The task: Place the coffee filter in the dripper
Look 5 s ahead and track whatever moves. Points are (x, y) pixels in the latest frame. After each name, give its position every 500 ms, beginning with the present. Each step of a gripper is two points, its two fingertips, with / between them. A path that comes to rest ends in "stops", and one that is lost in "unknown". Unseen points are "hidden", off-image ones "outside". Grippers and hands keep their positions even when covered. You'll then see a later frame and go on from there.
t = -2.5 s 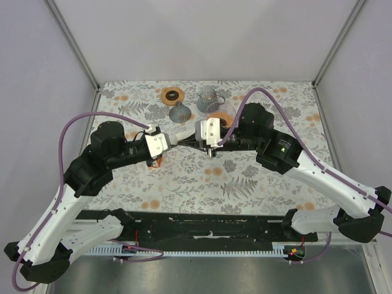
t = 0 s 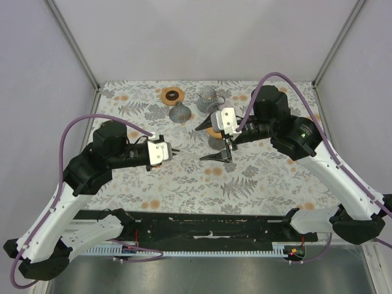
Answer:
white paper coffee filter: (190, 155) (191, 151) (189, 152) (192, 159) (195, 161) stops
left gripper: (180, 150)/(178, 154) (181, 152)/(181, 154) (186, 158)/(187, 160) (189, 163)/(190, 165) (186, 163)/(186, 165) (188, 163)/(188, 164) (190, 163)/(190, 165) (191, 163)/(191, 165) stops
right gripper: (195, 129)/(200, 159) (197, 138)/(200, 157) (201, 147)/(198, 153) (204, 156)/(201, 160) (207, 154)/(207, 169) (203, 157)/(203, 170) (198, 159)/(198, 170) (195, 162)/(195, 169) (194, 164)/(194, 167) (195, 160)/(195, 163) (200, 158)/(200, 166)

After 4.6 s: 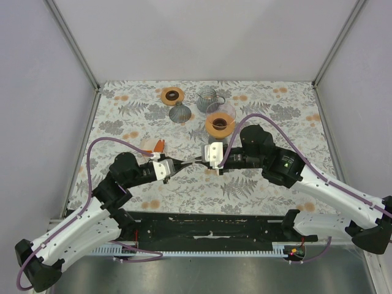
right gripper: (195, 159)/(195, 162) (203, 158)/(203, 168) (200, 160)/(200, 169) (198, 162)/(199, 171) (197, 160)/(198, 170) (198, 158)/(198, 169) (197, 159)/(198, 170) (196, 161)/(197, 170) (196, 163)/(197, 170) (197, 163)/(197, 169) (197, 160)/(197, 168)

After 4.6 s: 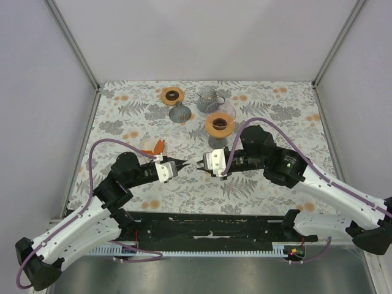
white paper coffee filter: (196, 158) (196, 157) (197, 159) (197, 160) (197, 161) (197, 161) (197, 160) (192, 144) (189, 139) (184, 136) (184, 136)
left gripper: (189, 160)/(190, 164) (189, 160)/(193, 162) (191, 160)/(193, 163) (192, 160)/(192, 163) (192, 160)/(192, 163) (193, 160)/(193, 163) (193, 160)/(193, 163) (187, 144)/(186, 146) (181, 140)/(183, 141) (175, 138)/(177, 141) (175, 139)/(177, 142)
right gripper: (197, 162)/(197, 168) (197, 159)/(197, 167) (197, 158)/(198, 167) (198, 158)/(198, 168) (198, 159)/(198, 168) (196, 158)/(197, 166) (195, 156)/(195, 163) (203, 145)/(201, 166) (206, 139)/(201, 151) (193, 153)/(191, 162) (192, 154)/(190, 160)

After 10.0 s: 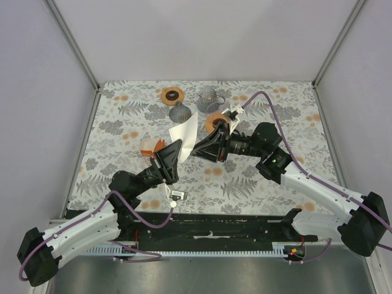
white paper coffee filter: (185, 136) (183, 136) (182, 137) (182, 136) (183, 136) (201, 113) (206, 106) (203, 105) (210, 102) (209, 103) (208, 106)
left gripper: (180, 139)/(183, 142) (180, 139)/(182, 141) (180, 139)/(182, 141) (181, 138)/(183, 141) (181, 139)/(183, 141) (178, 128)/(184, 139) (179, 131)/(193, 129) (192, 118)/(204, 125) (196, 113)/(200, 116) stops
right gripper: (193, 148)/(190, 154) (191, 146)/(189, 153) (189, 145)/(188, 151) (190, 143)/(186, 152) (188, 145)/(187, 149) (206, 126)/(204, 130) (209, 117)/(207, 121) (207, 118)/(206, 122) (201, 115)/(199, 118) (197, 116)/(196, 119) (196, 119)/(194, 121)

